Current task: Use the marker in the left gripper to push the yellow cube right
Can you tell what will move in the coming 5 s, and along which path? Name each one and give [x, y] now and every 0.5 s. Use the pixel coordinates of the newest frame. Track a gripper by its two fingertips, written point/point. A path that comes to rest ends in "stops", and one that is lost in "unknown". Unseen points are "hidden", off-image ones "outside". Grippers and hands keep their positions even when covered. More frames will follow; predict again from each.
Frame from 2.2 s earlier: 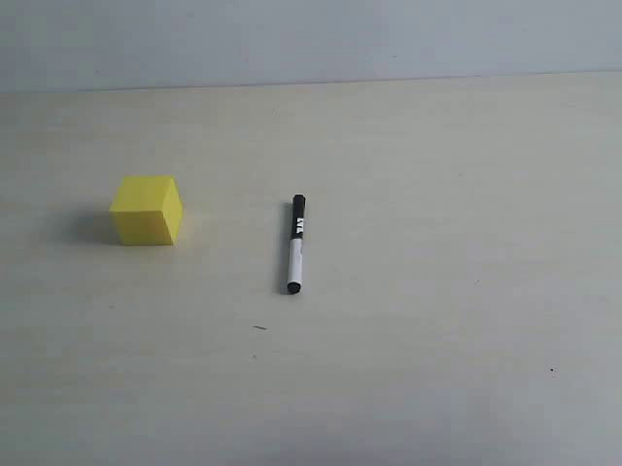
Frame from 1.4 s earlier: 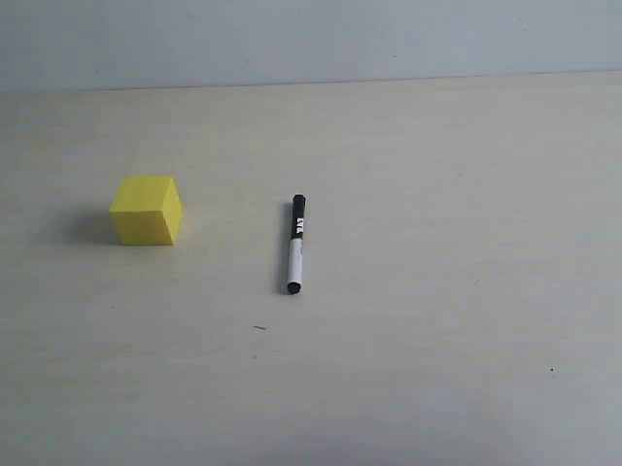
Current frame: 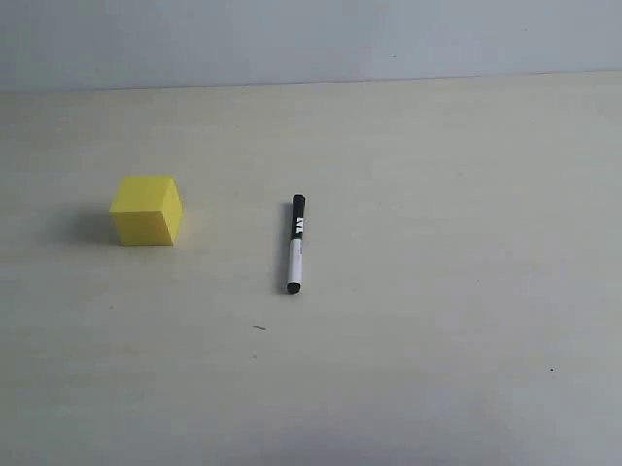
black and white marker: [296, 244] [296, 244] [296, 244] [296, 244] [296, 244] [296, 244] [293, 227] [226, 147] [68, 86] [7, 151] [35, 192]
robot's left gripper: outside outside [219, 195]/[220, 195] [277, 228]/[313, 240] [273, 240]/[308, 248] [280, 256]/[314, 263] [288, 259]/[304, 263] [243, 125]/[263, 130] [12, 97]/[36, 105] outside outside

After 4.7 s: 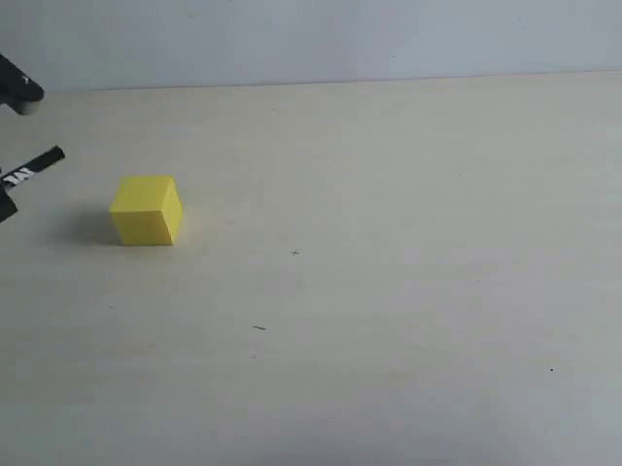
yellow cube: [146, 210] [146, 210] [146, 210] [146, 210] [180, 210] [231, 211] [243, 209] [272, 205] [284, 203] stops
black and white marker: [11, 180] [52, 201] [53, 207] [52, 211] [78, 217] [123, 224] [133, 223] [146, 219] [152, 217] [152, 212] [156, 197]
robot's left gripper: outside [24, 195]/[23, 210] [36, 200]/[33, 216] [24, 209]/[21, 224] [75, 209]/[71, 225] [79, 230]/[76, 245] [169, 210]/[167, 226] [135, 218]/[135, 233] [133, 217]/[132, 233] [134, 216]/[133, 232] [142, 193]/[142, 208]

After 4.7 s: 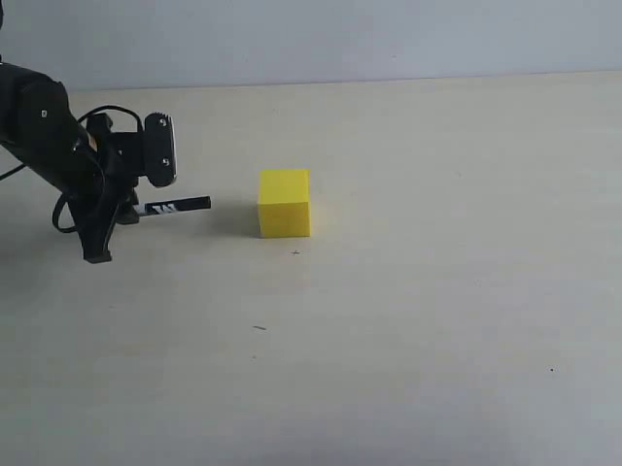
yellow cube: [284, 203] [284, 203] [284, 203] [284, 203] [319, 206] [368, 209] [388, 209] [392, 208] [398, 207] [412, 205] [430, 202]
black and white marker: [152, 209] [158, 189] [163, 182] [165, 192] [196, 204] [261, 200] [282, 195] [266, 197] [283, 210] [322, 219] [319, 200]
robot's left gripper: [135, 209]/[134, 224] [146, 184]/[146, 200] [153, 198]/[152, 213] [155, 194]/[155, 209] [225, 202]/[223, 218] [252, 202]/[251, 218] [231, 207]/[231, 222] [306, 180]/[306, 197] [251, 206]/[252, 221] [293, 219]/[293, 235] [318, 194]/[320, 210]

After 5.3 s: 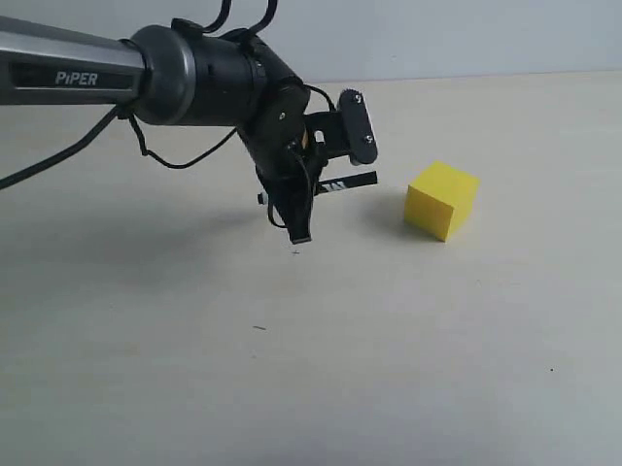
yellow cube: [441, 200] [456, 204] [471, 209] [480, 212] stops
black and white marker: [318, 188] [346, 204] [375, 220] [384, 220] [349, 167] [315, 194] [306, 220] [303, 236] [299, 249] [294, 258] [296, 254]
robot's left gripper: [304, 189]/[307, 204] [335, 229]/[337, 244] [379, 228]/[382, 245] [370, 229]/[372, 245] [331, 174]/[341, 187] [283, 197]/[299, 208] [296, 231]/[315, 233] [311, 254]/[329, 253] [288, 260]/[306, 259] [286, 274]/[304, 273] [291, 270]/[308, 269]

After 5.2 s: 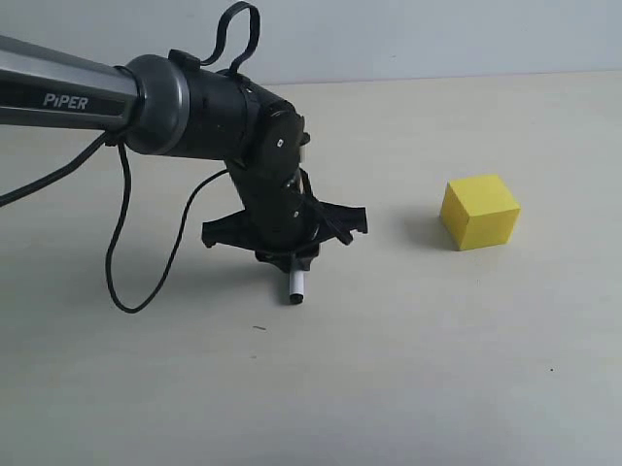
robot's left gripper: [292, 269]/[310, 268] [297, 265]/[314, 263] [290, 263]/[314, 260] [276, 256]/[334, 253] [340, 169]/[341, 169] [266, 164]/[266, 164] [218, 146]/[219, 146] [217, 147]/[218, 147] [52, 79]/[53, 79] outside outside

